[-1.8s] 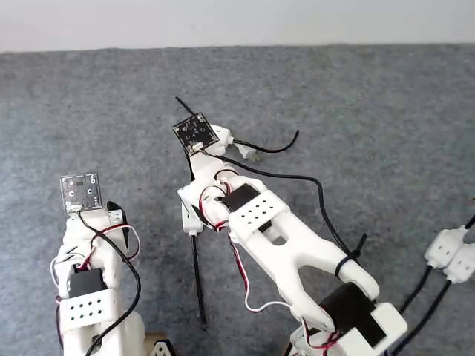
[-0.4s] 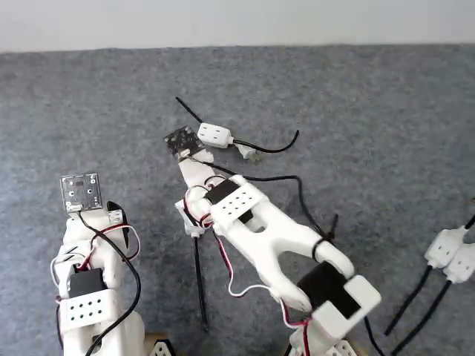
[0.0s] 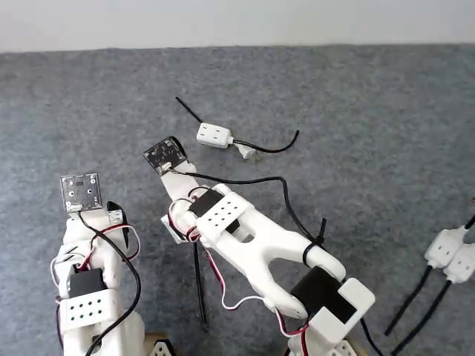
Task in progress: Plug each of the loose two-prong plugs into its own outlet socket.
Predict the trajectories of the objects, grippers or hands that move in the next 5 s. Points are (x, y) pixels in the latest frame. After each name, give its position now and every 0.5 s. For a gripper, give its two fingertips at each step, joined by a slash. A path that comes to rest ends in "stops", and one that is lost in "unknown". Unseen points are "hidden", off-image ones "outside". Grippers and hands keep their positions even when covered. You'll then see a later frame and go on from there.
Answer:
white socket with inserted plug and black cords: (190, 218) (189, 211) (206, 194) (258, 169) (375, 196) (419, 230) (422, 240) stops
left gripper: (101, 203)/(110, 202) (101, 203)/(110, 202) (101, 203)/(110, 202) (101, 203)/(110, 202) (106, 203)/(115, 202) (110, 206)/(124, 206) (107, 207)/(124, 209) (102, 206)/(125, 208) (132, 175)/(147, 187) (159, 148)/(173, 168) (180, 124)/(198, 145)
right gripper: (181, 219)/(199, 210) (181, 212)/(198, 204) (198, 196)/(215, 189) (249, 170)/(267, 166) (367, 190)/(385, 195) (414, 221)/(430, 231) (407, 205)/(431, 218) (372, 214)/(398, 222) (349, 220)/(376, 225) (344, 220)/(370, 223) (342, 220)/(367, 222)

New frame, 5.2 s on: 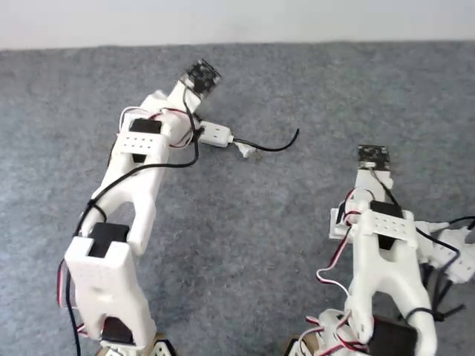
white empty socket with black cord: (225, 138) (225, 138) (224, 142) (219, 166) (219, 166) (219, 166) (219, 165) (223, 154) stops
left gripper: (182, 115)/(203, 132) (192, 114)/(213, 124) (204, 130)/(225, 137) (196, 152)/(216, 162) (184, 173)/(203, 187) (187, 165)/(200, 188) (194, 150)/(205, 175) (198, 145)/(207, 171) (192, 142)/(201, 164) (190, 128)/(206, 136) (205, 129)/(227, 134)

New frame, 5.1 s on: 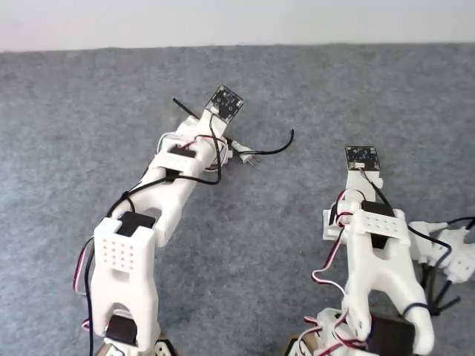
white empty socket with black cord: (224, 153) (221, 172) (220, 177) (220, 177) (220, 176) (220, 176) (219, 171) (218, 165) (217, 160) (216, 148) (217, 160)
left gripper: (209, 133)/(231, 141) (196, 156)/(216, 166) (185, 185)/(202, 201) (183, 180)/(198, 204) (193, 168)/(204, 193) (206, 167)/(215, 193) (202, 167)/(213, 190) (198, 168)/(211, 186) (198, 153)/(207, 175) (202, 145)/(208, 171) (196, 156)/(204, 176)

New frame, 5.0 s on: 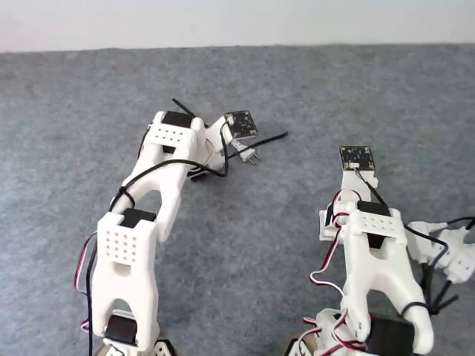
white empty socket with black cord: (217, 161) (209, 202) (200, 217) (197, 221) (196, 220) (196, 219) (196, 218) (196, 215) (187, 208) (175, 202) (176, 202)
left gripper: (196, 156)/(203, 177) (188, 200)/(198, 217) (183, 221)/(197, 239) (183, 229)/(206, 260) (181, 226)/(203, 253) (180, 223)/(199, 245) (180, 220)/(198, 239) (181, 215)/(198, 233) (173, 208)/(189, 222) (162, 204)/(181, 214) (164, 205)/(186, 211)

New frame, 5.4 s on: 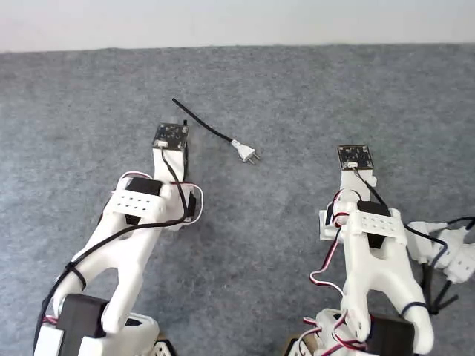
white empty socket with black cord: (177, 202) (175, 202) (173, 202) (171, 203) (168, 203) (165, 204) stops
left gripper: (165, 206)/(189, 208) (173, 210)/(197, 217) (180, 213)/(205, 225) (175, 214)/(198, 226) (160, 213)/(181, 223) (145, 212)/(163, 219) (129, 211)/(146, 215) (111, 210)/(129, 211) (96, 214)/(113, 212) (96, 210)/(114, 206) (96, 210)/(114, 206)
right gripper: (332, 220)/(356, 221) (332, 220)/(356, 221) (332, 220)/(356, 221) (332, 220)/(356, 221) (332, 220)/(356, 221) (332, 220)/(356, 221) (330, 220)/(355, 220) (328, 219)/(353, 219) (310, 186)/(334, 182) (272, 141)/(292, 129) (244, 154)/(261, 143)

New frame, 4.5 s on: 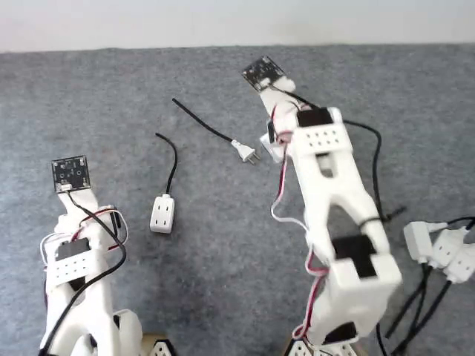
white two-prong plug with black cord: (228, 139) (228, 139) (228, 139) (228, 139) (230, 143) (247, 157) (271, 170) (294, 178) (300, 179) stops
right gripper: (272, 141)/(292, 129) (244, 154)/(261, 143) (241, 154)/(256, 143) (239, 153)/(251, 144) (240, 156)/(249, 149) (255, 167)/(262, 162) (275, 178)/(283, 175) (295, 185)/(303, 184) (301, 186)/(309, 185) stops

